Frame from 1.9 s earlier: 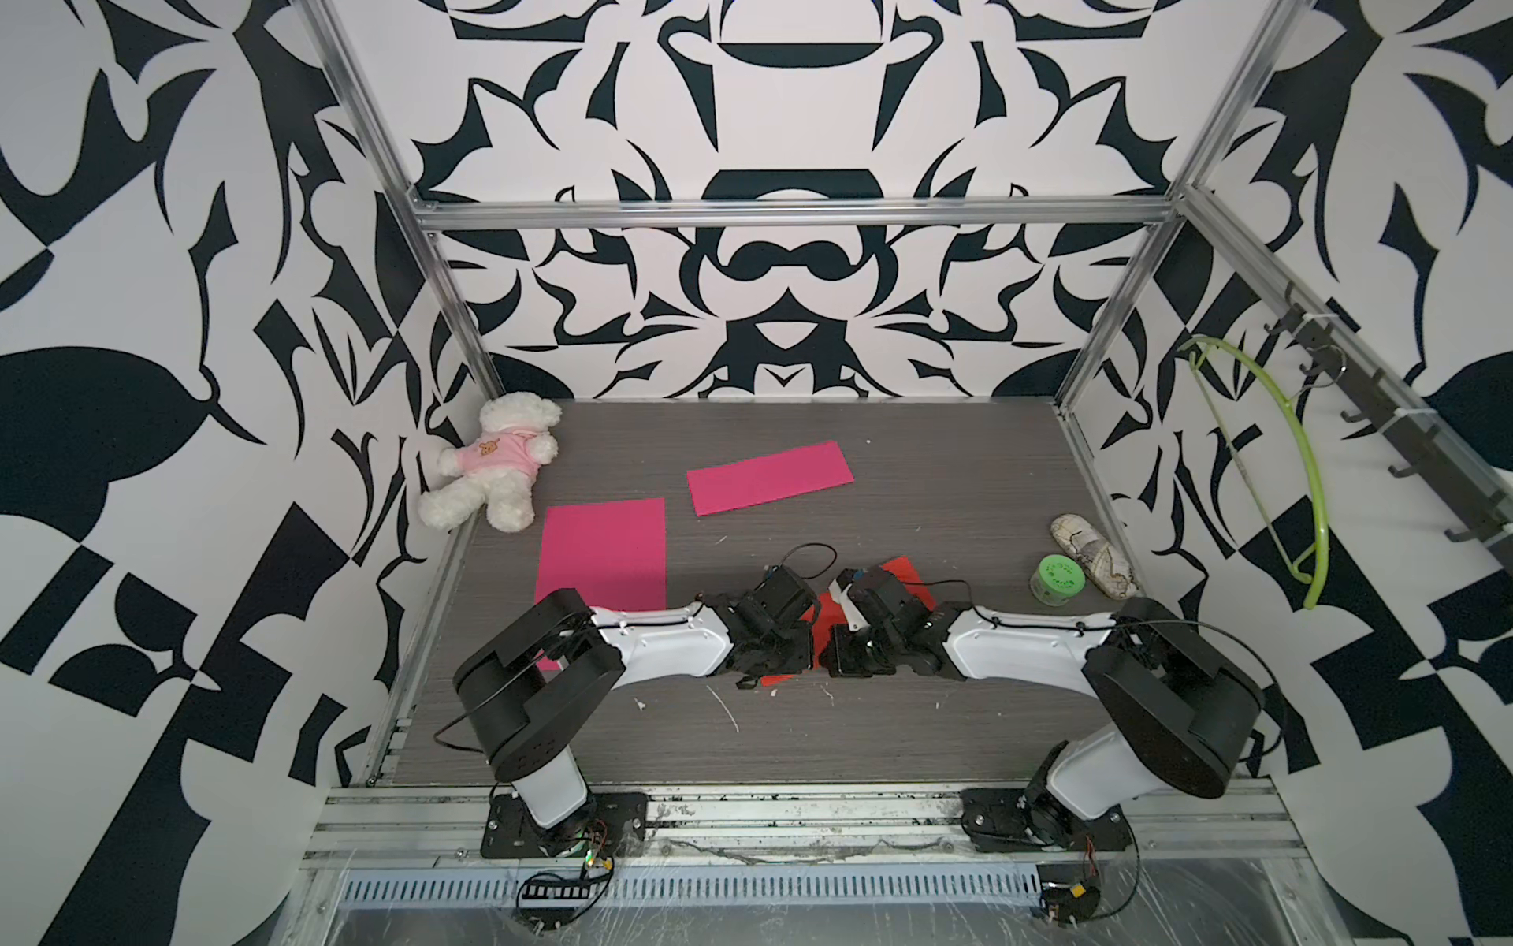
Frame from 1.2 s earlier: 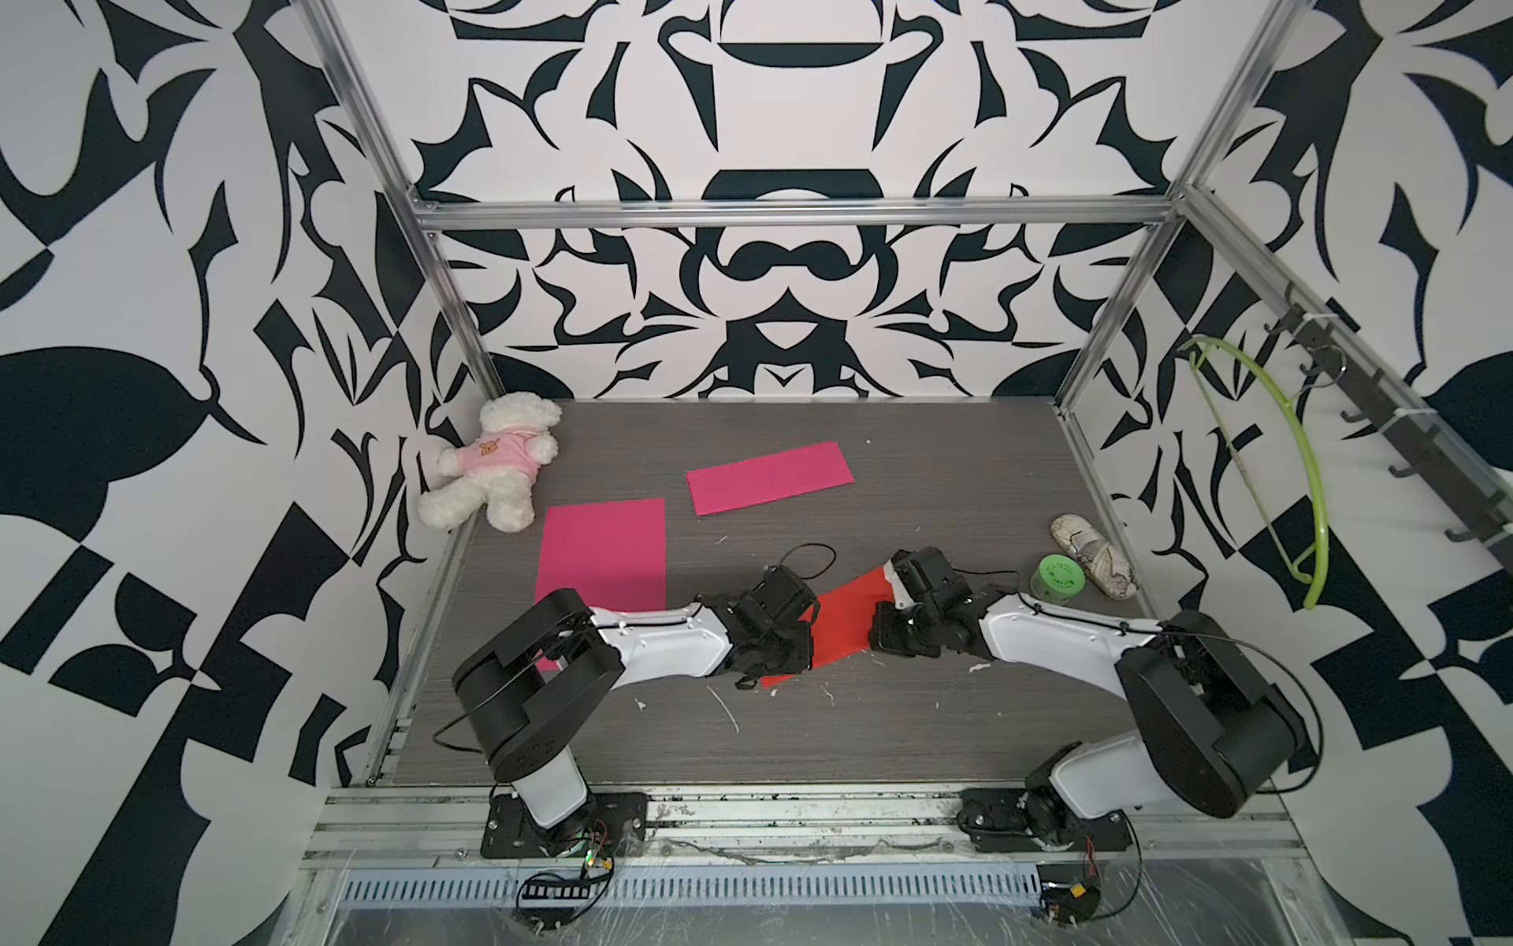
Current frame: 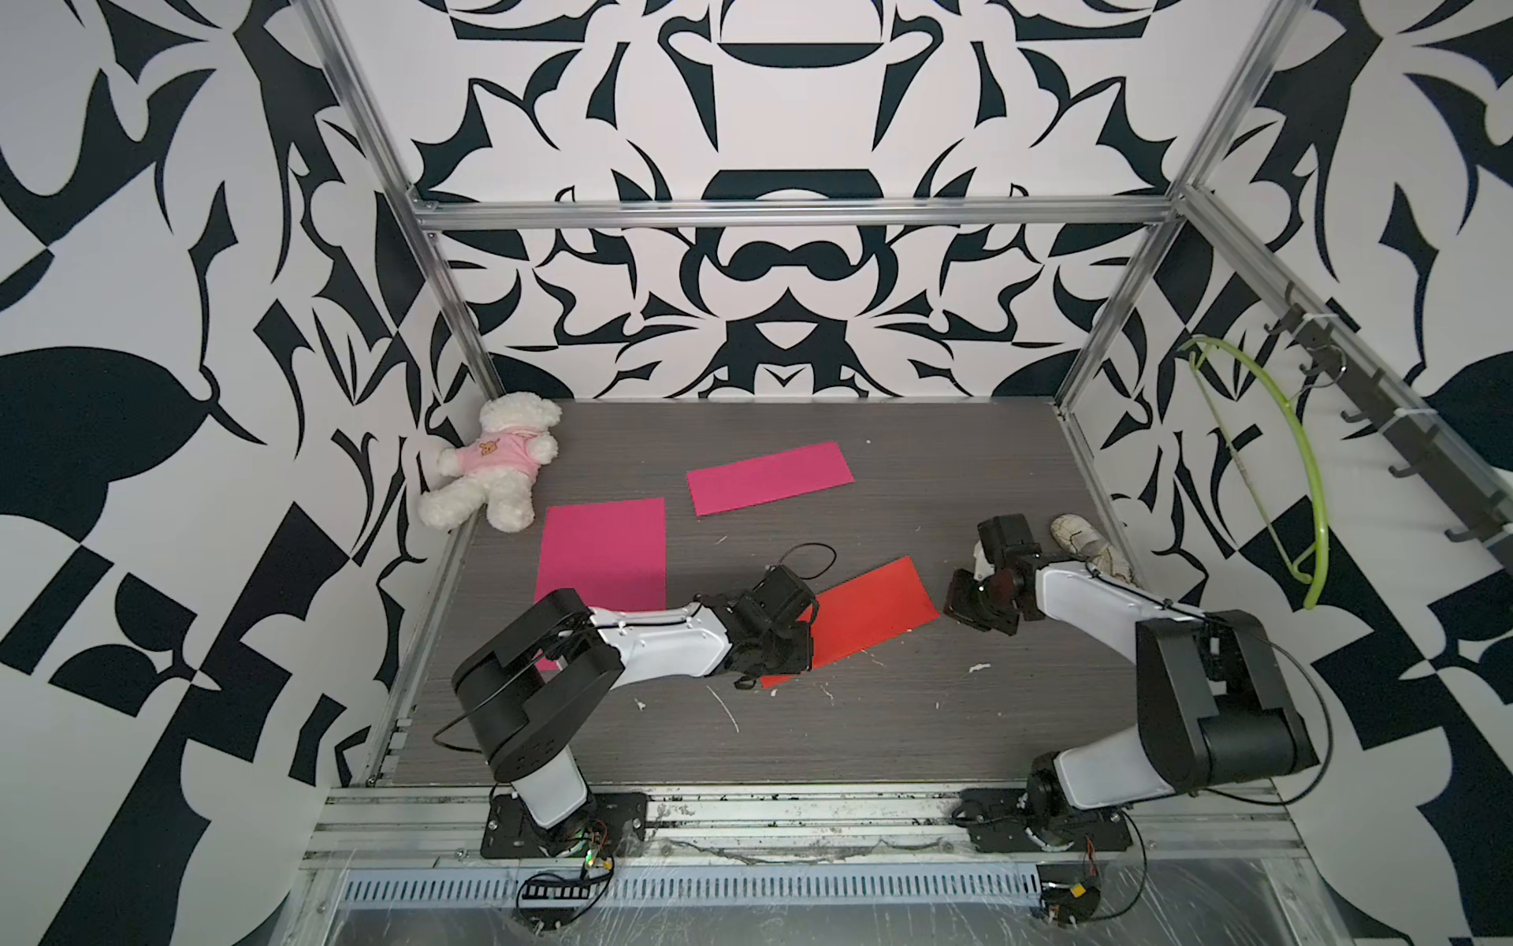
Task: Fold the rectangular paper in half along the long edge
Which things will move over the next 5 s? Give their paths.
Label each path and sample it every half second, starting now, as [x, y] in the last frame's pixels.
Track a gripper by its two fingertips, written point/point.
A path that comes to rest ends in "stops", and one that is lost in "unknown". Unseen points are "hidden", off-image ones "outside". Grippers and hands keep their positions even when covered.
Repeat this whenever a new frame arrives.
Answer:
folded red paper: [839, 622] [838, 622] [835, 622] [834, 619] [832, 617] [831, 617] [829, 617] [827, 617] [826, 616] [825, 598] [811, 539]
left gripper: [801, 665]/[806, 653] [801, 665]/[806, 653] [803, 664]/[808, 652] [818, 661]/[823, 649] [825, 663]/[830, 651] [800, 677]/[805, 665] [768, 688]/[772, 677] [741, 691]/[746, 678] [734, 677]/[737, 660] [728, 663]/[725, 634] [726, 665]/[722, 636]
right gripper: [948, 603]/[950, 615] [909, 593]/[912, 607] [856, 610]/[860, 624] [856, 610]/[860, 624] [856, 610]/[860, 624] [856, 609]/[860, 623] [856, 608]/[860, 622] [853, 606]/[859, 622] [837, 608]/[845, 631] [810, 634]/[819, 657] [804, 577]/[813, 597]

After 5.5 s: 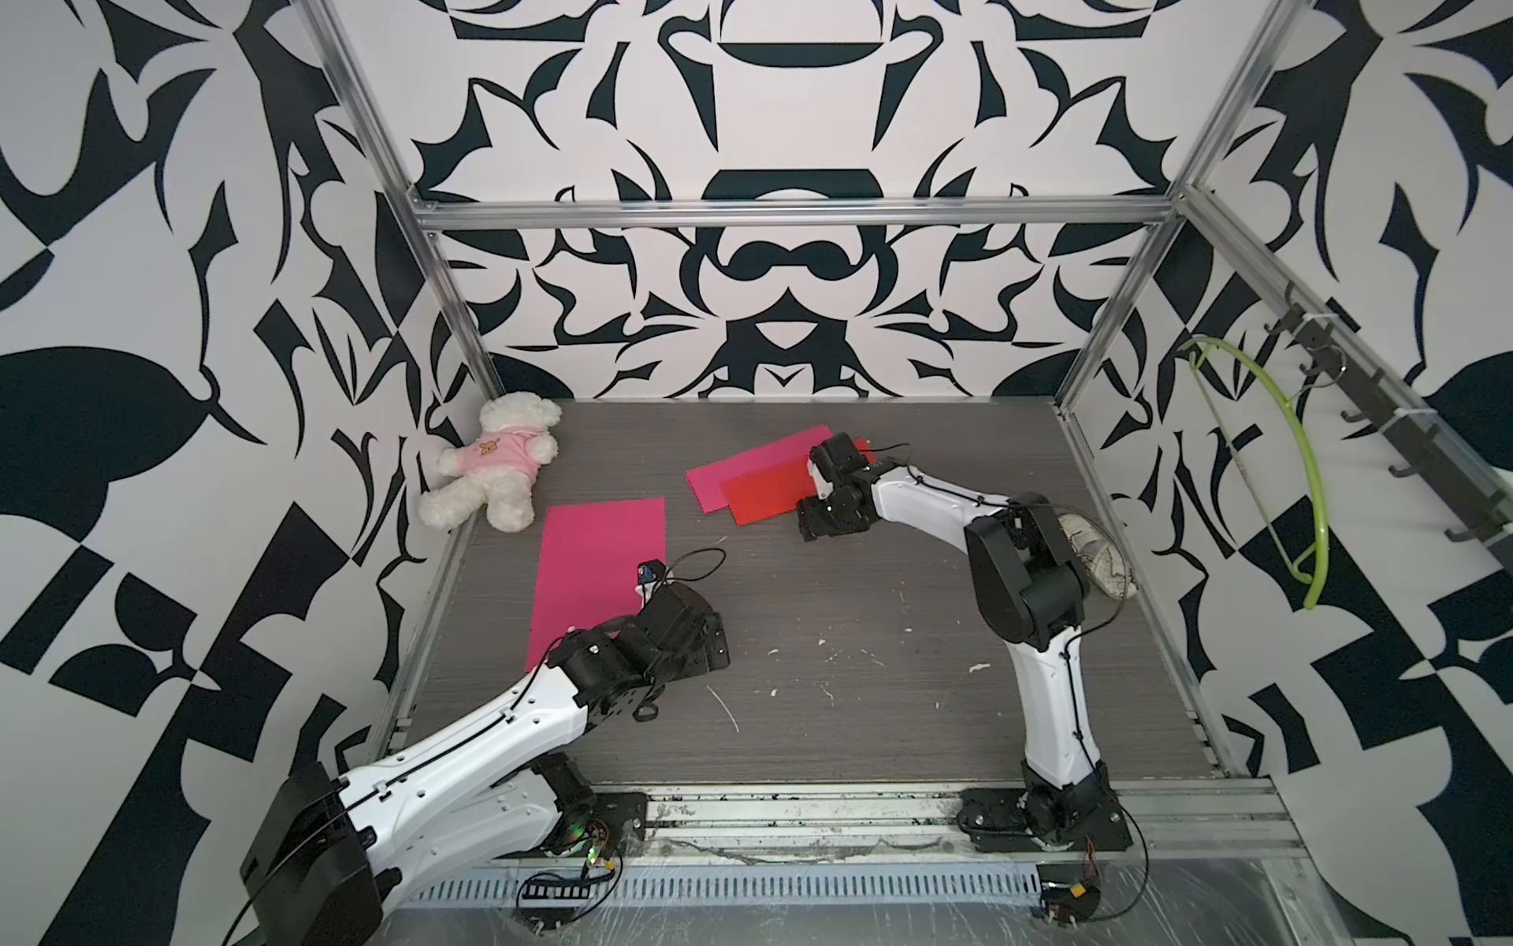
large pink paper sheet: [601, 582] [602, 582] [608, 584] [631, 596] [716, 629] [724, 634] [714, 634] [750, 626] [768, 622] stops
left gripper: [723, 667]/[719, 639] [693, 621]/[694, 600] [674, 589]/[678, 575] [697, 615]/[702, 601] [785, 662]/[790, 646] [782, 640]/[782, 619] [710, 623]/[708, 602] [717, 619]/[715, 598] [753, 620]/[754, 602] [774, 619]/[779, 605] [776, 624]/[780, 609]
right gripper: [799, 520]/[806, 537] [812, 528]/[818, 546] [824, 536]/[829, 555] [832, 544]/[837, 561] [835, 546]/[839, 563] [809, 569]/[817, 588] [744, 613]/[753, 630] [769, 613]/[778, 629] [814, 582]/[821, 597] [847, 546]/[852, 559] [832, 546]/[838, 557]

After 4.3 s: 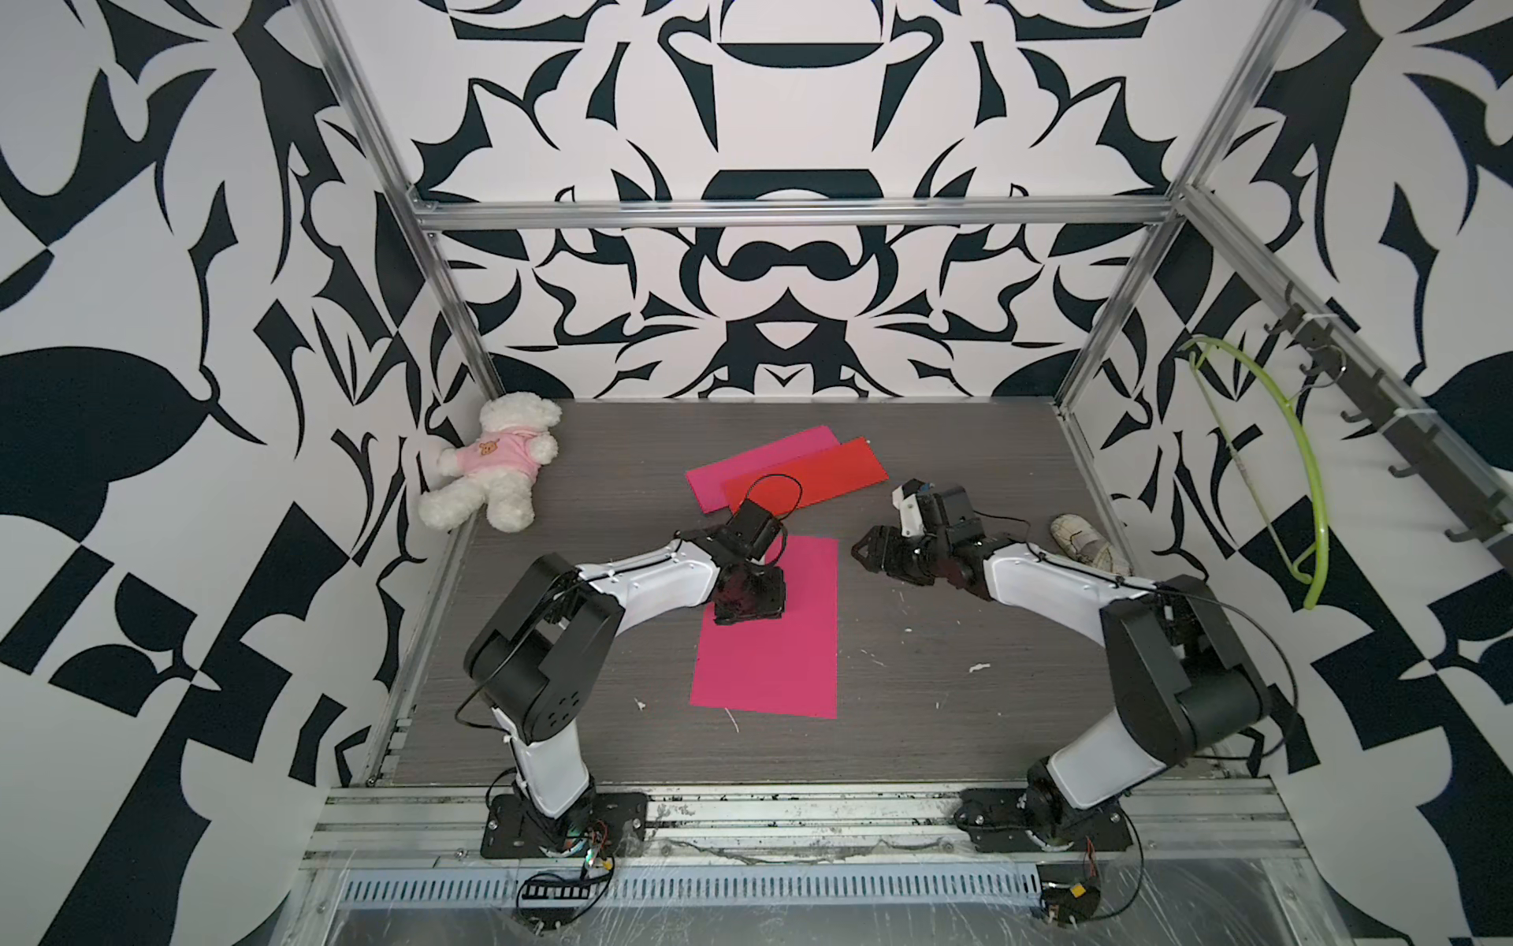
right gripper: [853, 546]/[858, 561] [838, 546]/[844, 558] [823, 546]/[829, 555] [816, 551]/[822, 558] [822, 561]/[827, 569] [827, 572]/[832, 579] [827, 578]/[832, 585] [828, 584]/[833, 591] [830, 592]/[835, 600] stops

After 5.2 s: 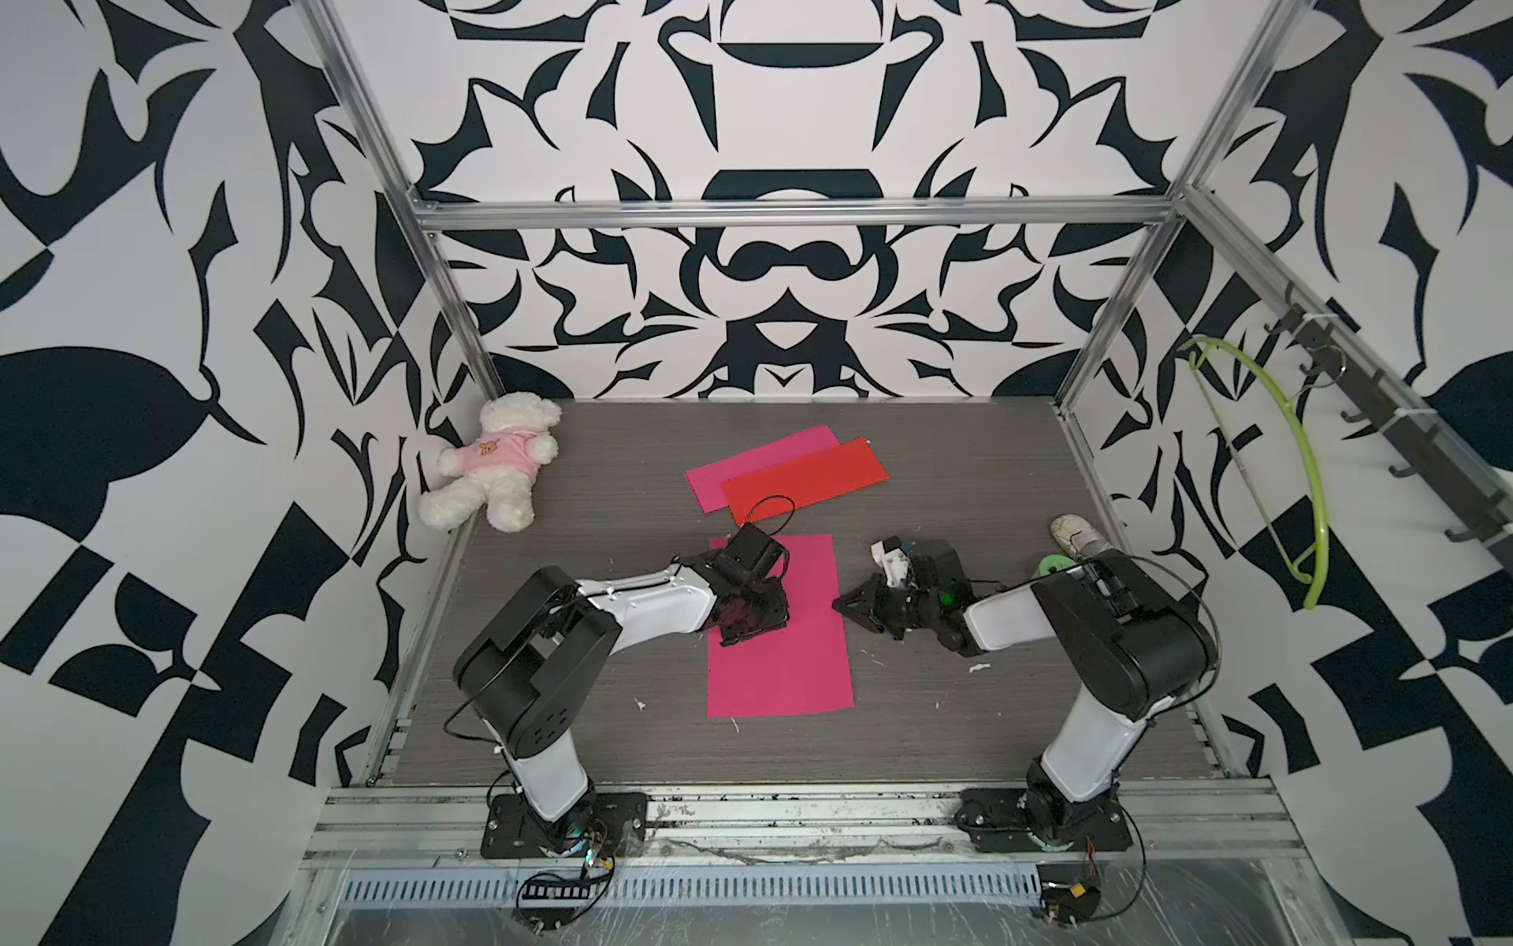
large pink paper sheet: [778, 624] [785, 629] [800, 638] [801, 638] [801, 636] [804, 636] [808, 631] [805, 627] [797, 627] [787, 629] [785, 629]
left gripper: [778, 629]/[783, 615] [775, 631]/[780, 617] [747, 638]/[751, 624] [745, 643]/[749, 629] [745, 650]/[749, 636] stops
right gripper: [832, 601]/[837, 610] [842, 610]/[846, 617] [850, 610]/[855, 617] [852, 609]/[856, 616] [853, 608]/[856, 615] [856, 608]/[858, 615] [854, 599]/[858, 606] [838, 593]/[841, 600] [799, 603]/[801, 610] [764, 613]/[766, 620] [764, 613]/[766, 620]

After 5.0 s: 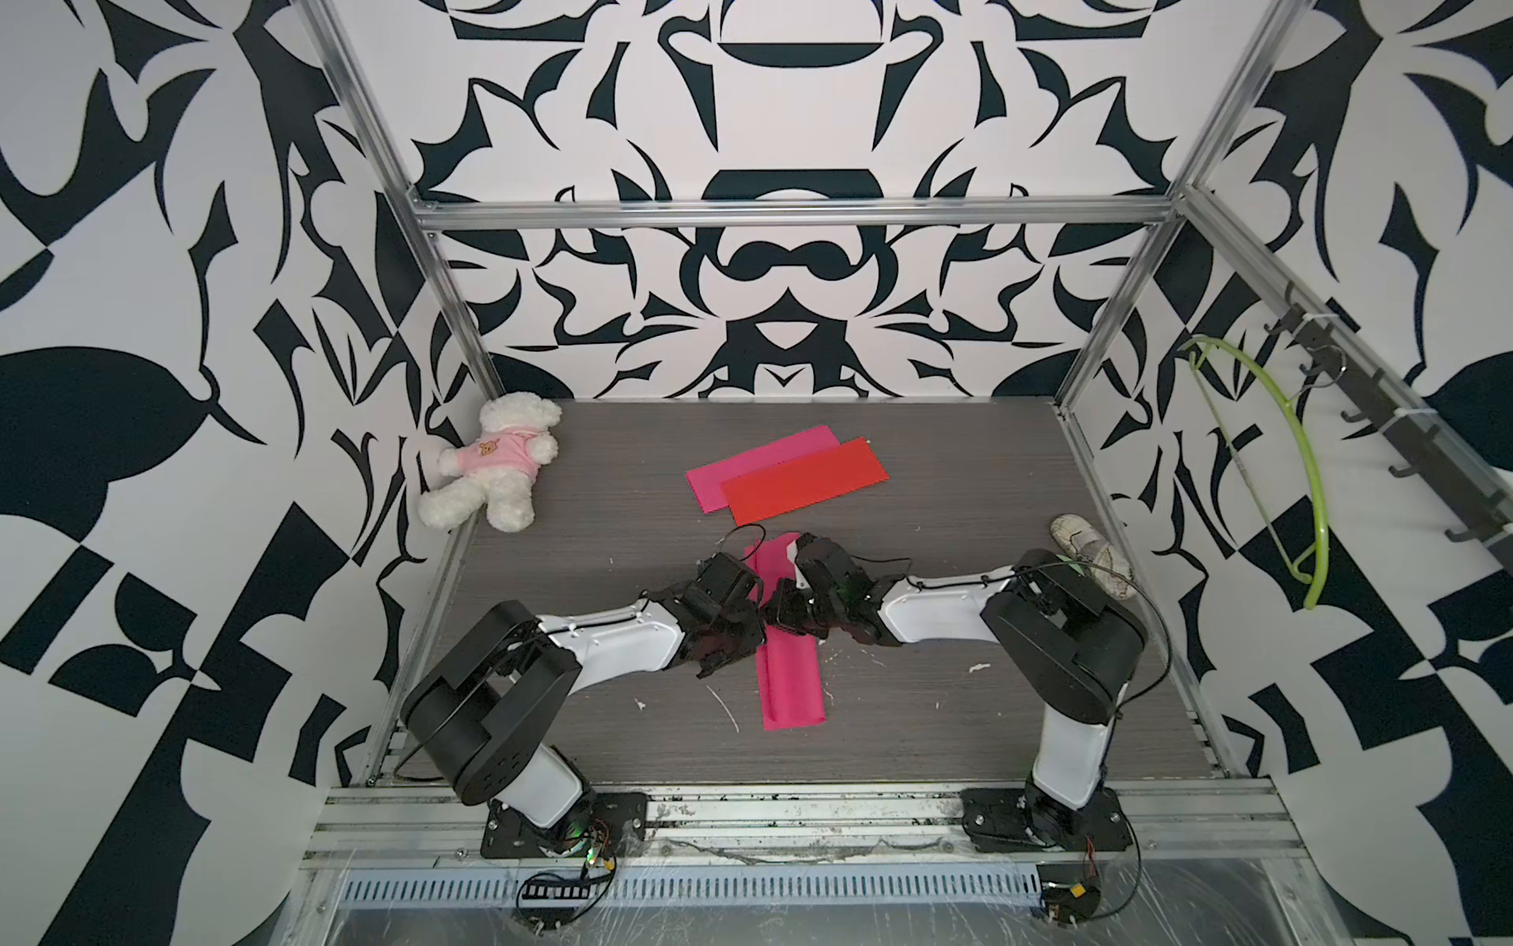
left gripper: [756, 648]/[761, 634] [756, 648]/[761, 634] [756, 648]/[761, 634] [756, 648]/[761, 634] [728, 672]/[735, 657] [726, 655]/[733, 641] [758, 641]/[762, 630] [764, 643]/[769, 633] stops
right gripper: [764, 613]/[766, 620] [761, 615]/[764, 622] [761, 615]/[764, 622] [761, 615]/[764, 622] [754, 613]/[756, 620] [759, 615]/[764, 622] [762, 615]/[765, 622] [765, 613]/[769, 622] [776, 607]/[781, 617] [793, 597]/[798, 608] [810, 593]/[815, 605]

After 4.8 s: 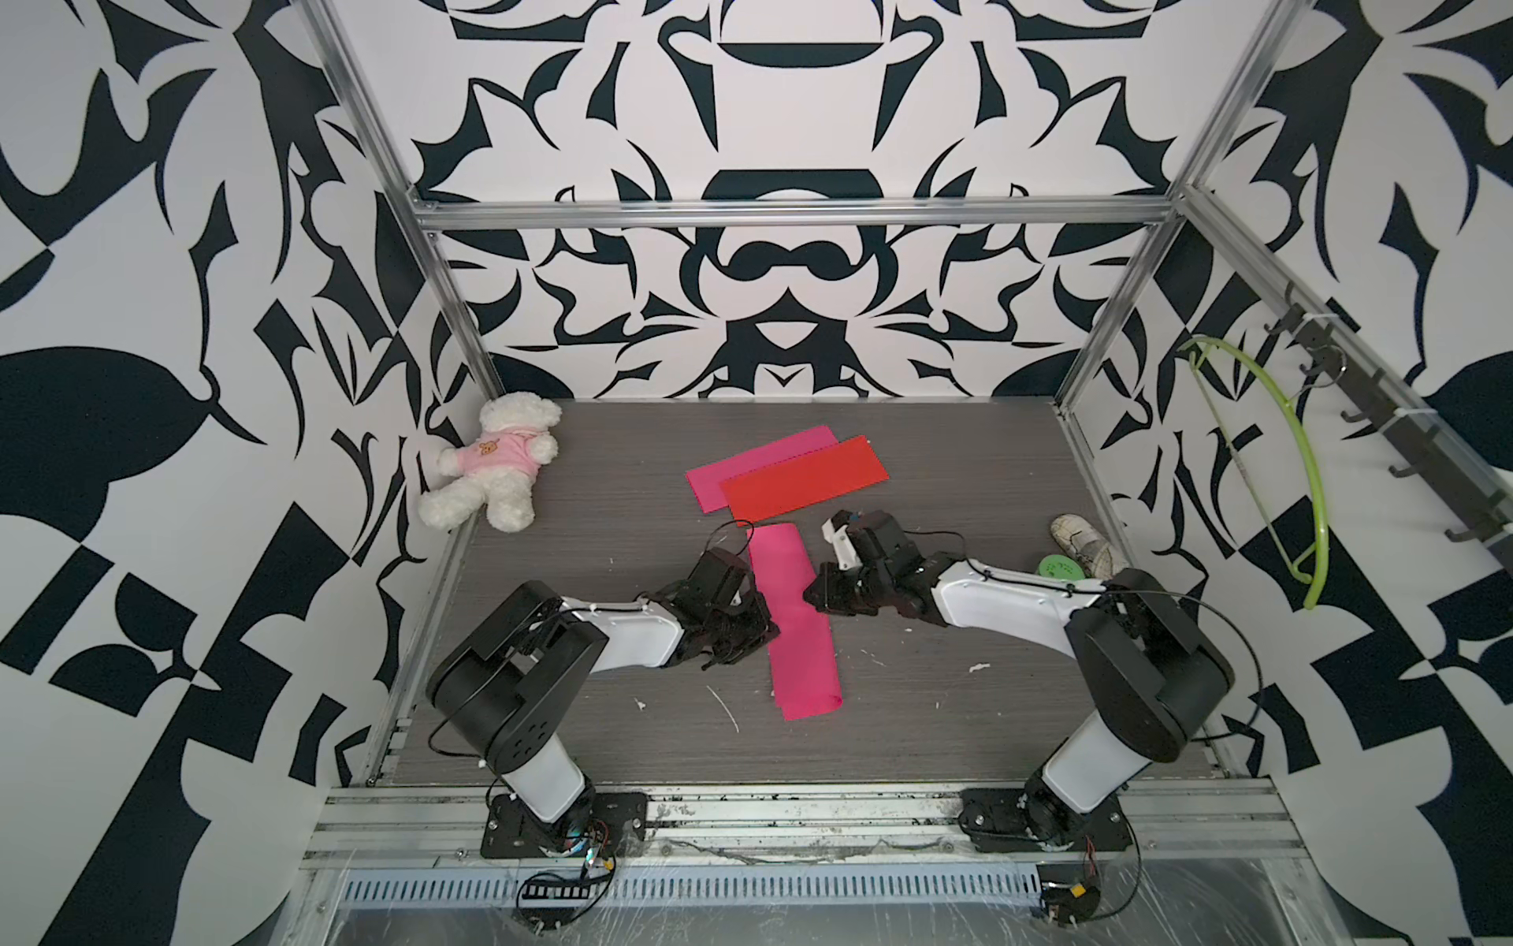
right gripper: [804, 591]/[809, 603] [819, 597]/[824, 607] [834, 602]/[839, 612] [831, 579]/[836, 589] [824, 550]/[829, 559] [817, 546]/[822, 556] [810, 582]/[815, 591] [801, 598]/[809, 608] [830, 620]/[835, 629] [797, 617]/[804, 627] [799, 615]/[806, 624]

